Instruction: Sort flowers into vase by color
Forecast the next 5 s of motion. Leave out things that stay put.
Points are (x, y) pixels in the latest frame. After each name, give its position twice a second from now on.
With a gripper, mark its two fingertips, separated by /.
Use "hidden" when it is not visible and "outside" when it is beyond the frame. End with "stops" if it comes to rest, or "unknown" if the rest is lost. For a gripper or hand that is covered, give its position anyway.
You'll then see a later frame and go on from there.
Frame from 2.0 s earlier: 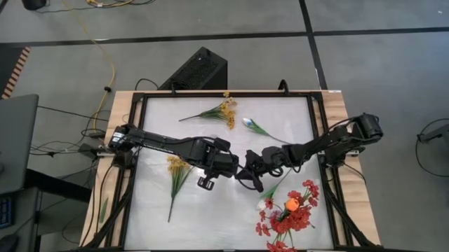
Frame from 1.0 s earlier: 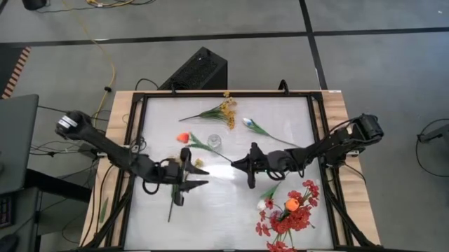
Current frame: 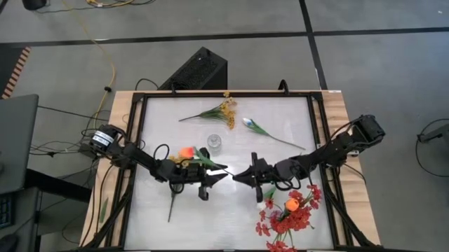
orange tulip: (203, 160) (203, 160) (202, 163) (201, 168) (219, 197) (250, 242) (268, 245) (274, 237) (276, 231) stops
vase with red and orange flowers: (286, 218) (286, 218) (286, 218) (286, 218) (286, 218) (286, 218) (288, 216) (291, 213) (294, 211) stops
robot's left gripper: (228, 168)/(228, 174) (228, 169)/(228, 171) (228, 171)/(228, 171) (220, 170)/(220, 170) (236, 213)/(236, 213) (263, 249)/(263, 249) (281, 239)/(281, 239) (283, 229)/(283, 229) (282, 228)/(282, 228) (284, 234)/(284, 234) (286, 225)/(286, 225)
robot's right gripper: (233, 178)/(233, 177) (233, 178)/(233, 177) (233, 182)/(233, 174) (245, 161)/(248, 150) (269, 145)/(274, 138) (271, 149)/(276, 142) (270, 151)/(275, 144) (269, 153)/(274, 146) (279, 160)/(284, 153) (286, 171)/(291, 163) (289, 182)/(293, 175)

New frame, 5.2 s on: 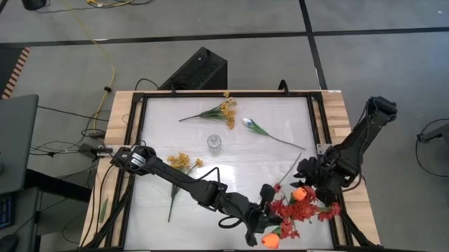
orange tulip: (276, 228) (278, 225) (278, 226) (278, 226) (278, 226) (276, 228) (278, 223) (279, 223) (278, 225) (278, 222) (280, 217)
vase with red and orange flowers: (296, 210) (299, 206) (299, 206) (299, 206) (299, 208) (298, 209) (296, 207) (295, 206) (293, 203) stops
robot's left gripper: (285, 224)/(285, 224) (285, 220)/(285, 220) (285, 220)/(285, 220) (284, 220)/(284, 220) (285, 222)/(285, 222) (285, 228)/(285, 228) (286, 222)/(286, 222) (286, 219)/(286, 219) (284, 218)/(284, 218) (281, 217)/(281, 217) (282, 212)/(282, 212)
robot's right gripper: (291, 185)/(294, 177) (292, 195)/(294, 186) (296, 208)/(295, 198) (298, 214)/(296, 204) (296, 219)/(294, 211) (293, 216)/(292, 210) (290, 214)/(288, 208) (287, 212)/(286, 206) (284, 211)/(283, 205) stops

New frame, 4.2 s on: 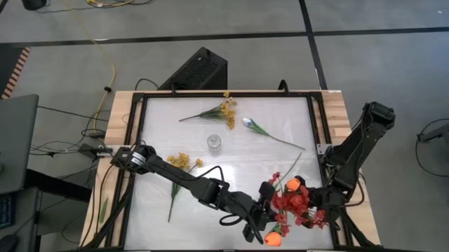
orange tulip: (278, 225) (279, 220) (280, 215) (281, 211) (281, 210) (281, 207) (281, 205) (281, 204) (279, 203) stops
robot's left gripper: (282, 218)/(282, 218) (281, 216)/(281, 216) (284, 208)/(284, 208) (283, 206)/(283, 206) (284, 206)/(284, 206) (285, 203)/(285, 203) (283, 202)/(283, 202) (281, 202)/(281, 202) (278, 203)/(278, 203) (277, 203)/(275, 208) (271, 196)/(267, 207)

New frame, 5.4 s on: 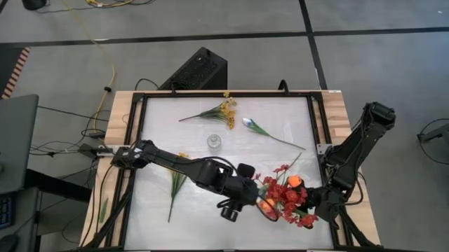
vase with red and orange flowers: (287, 198) (286, 197) (286, 197) (281, 197) (275, 195) stops
yellow flower bunch: (178, 179) (178, 179) (178, 179) (178, 179) (178, 179) (177, 179) (179, 178) (184, 174) (188, 169) (194, 175) (194, 176)
robot's left gripper: (252, 193)/(248, 204) (227, 184)/(221, 195) (204, 158)/(204, 169) (202, 165)/(201, 176) (190, 168)/(193, 175) (172, 180)/(177, 185) (165, 182)/(170, 187) (172, 184)/(177, 189) (174, 179)/(174, 180) (179, 176)/(180, 179) (178, 178)/(182, 188)
robot's right gripper: (283, 211)/(282, 205) (285, 202)/(285, 197) (291, 178)/(291, 173) (284, 175)/(284, 169) (276, 173)/(276, 168) (275, 171)/(275, 166) (283, 176)/(284, 171) (295, 182)/(297, 178) (294, 184)/(296, 179) stops

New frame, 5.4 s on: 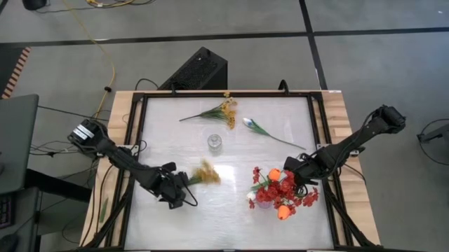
yellow flower bunch: (196, 178) (206, 153) (216, 127) (222, 113) (220, 117) (219, 120) (219, 126) (220, 133) (221, 139) stops
robot's left gripper: (181, 185)/(182, 188) (205, 171)/(205, 171) (218, 128)/(218, 128) (222, 123)/(222, 123) (222, 122)/(222, 122) (218, 127)/(218, 127) (214, 133)/(216, 139) (208, 137)/(208, 146) (191, 116)/(194, 123) (199, 110)/(200, 117) (195, 118)/(195, 118)

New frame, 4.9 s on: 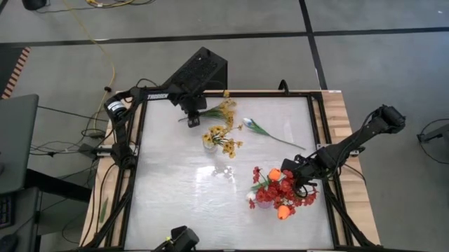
yellow flower bunch: (215, 113) (215, 92) (192, 76) (174, 77) (177, 95) (198, 102) (210, 109) (213, 115) (216, 119) (218, 121) (218, 122)
robot's left gripper: (198, 118)/(198, 119) (198, 101)/(199, 101) (196, 94)/(196, 94) (178, 102)/(178, 102) (194, 121)/(194, 121) (205, 124)/(205, 124) (211, 126)/(211, 126) (211, 133)/(211, 133) (214, 135)/(214, 136) (207, 134)/(208, 141) (201, 140)/(201, 148)
robot's right gripper: (285, 185)/(286, 181) (297, 170)/(300, 166) (292, 129)/(296, 124) (279, 126)/(282, 122) (277, 126)/(280, 121) (276, 126)/(279, 122) (276, 126)/(279, 122) (276, 127)/(279, 122) (275, 127)/(278, 122) (275, 135)/(278, 131) (274, 141)/(277, 138)

